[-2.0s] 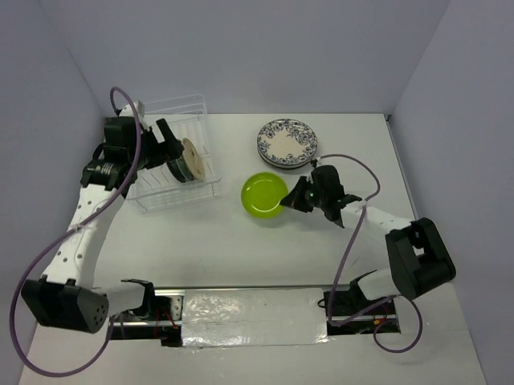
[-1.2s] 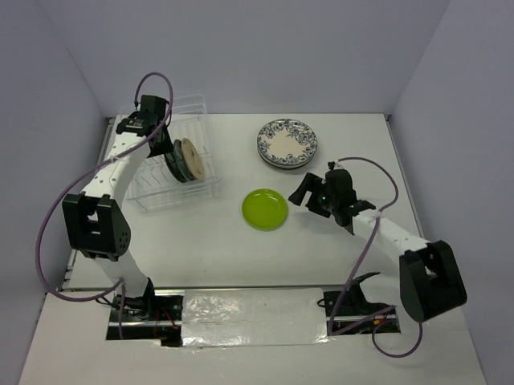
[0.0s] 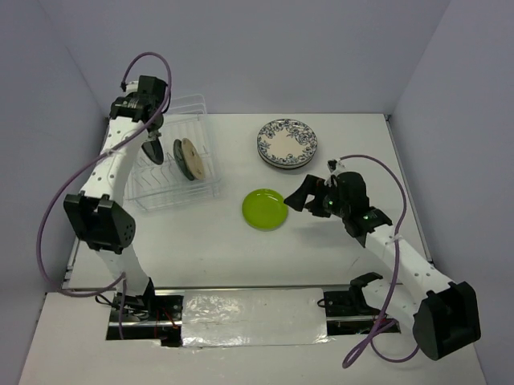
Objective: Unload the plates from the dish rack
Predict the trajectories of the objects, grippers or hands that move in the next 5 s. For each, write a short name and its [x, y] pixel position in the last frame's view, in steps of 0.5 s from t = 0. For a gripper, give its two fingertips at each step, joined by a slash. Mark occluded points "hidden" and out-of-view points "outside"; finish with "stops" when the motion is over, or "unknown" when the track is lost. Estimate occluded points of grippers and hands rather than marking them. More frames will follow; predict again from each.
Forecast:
black plate: [152, 147] [199, 158] [231, 169] [241, 179] [257, 190] [268, 206] [266, 207] stops
teal patterned plate: [183, 160] [183, 160] [183, 160] [183, 160] hidden [183, 160] [183, 160] [183, 160] [183, 160] [178, 154] [172, 148]
robot's left gripper: [137, 141]/[139, 141] [195, 161]/[196, 160] [209, 170]/[211, 170] [224, 182]/[225, 182] [189, 171]/[214, 165] [167, 165]/[194, 158] [161, 162]/[185, 156] [163, 157]/[180, 153] [167, 156]/[177, 155] [170, 157]/[172, 156] [144, 138]/[146, 138]
robot's right gripper: [285, 200]/[304, 205] [251, 181]/[269, 178] [257, 177]/[275, 178] [259, 173]/[273, 174] [282, 179]/[283, 179] [279, 204]/[283, 205] [266, 196]/[285, 199] [276, 203]/[301, 203] [276, 206]/[300, 206] [272, 208]/[296, 206] [266, 209]/[288, 205]

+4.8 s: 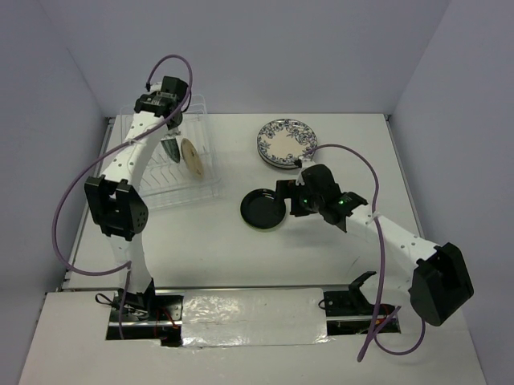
teal patterned plate: [169, 144] [177, 155] [220, 180] [257, 185] [264, 200] [266, 208] stops
beige plate: [193, 159] [193, 159] [193, 159] [193, 159] [193, 159] [193, 159] [193, 159] [193, 159] [210, 165] [232, 178] [248, 192]
robot's left gripper: [158, 140]/[160, 139] [162, 158]/[164, 158] [213, 186]/[214, 186] [197, 181]/[216, 178] [172, 179]/[197, 174] [167, 168]/[194, 162] [174, 147]/[195, 145] [183, 153]/[185, 153] [167, 133]/[169, 132] [214, 173]/[216, 173] [207, 180]/[226, 177]
robot's right gripper: [270, 210]/[293, 207] [252, 196]/[267, 190] [236, 181]/[256, 178] [275, 180]/[275, 180] [282, 197]/[286, 198] [272, 201]/[294, 200] [285, 209]/[308, 207] [284, 215]/[307, 212] [277, 210]/[300, 206] [257, 180]/[273, 176] [270, 183]/[270, 183]

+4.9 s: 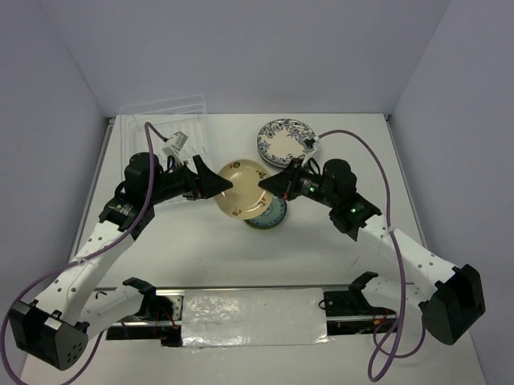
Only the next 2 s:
beige plate: [243, 189] [265, 202] [268, 207] stops
robot's left gripper: [216, 184]/[231, 183] [165, 189]/[193, 186] [152, 196]/[181, 195] [152, 200]/[182, 199] [143, 199]/[172, 194]
robot's right gripper: [262, 181]/[262, 181] [285, 197]/[285, 197] [274, 201]/[289, 204] [271, 201]/[293, 203] [285, 193]/[310, 191]

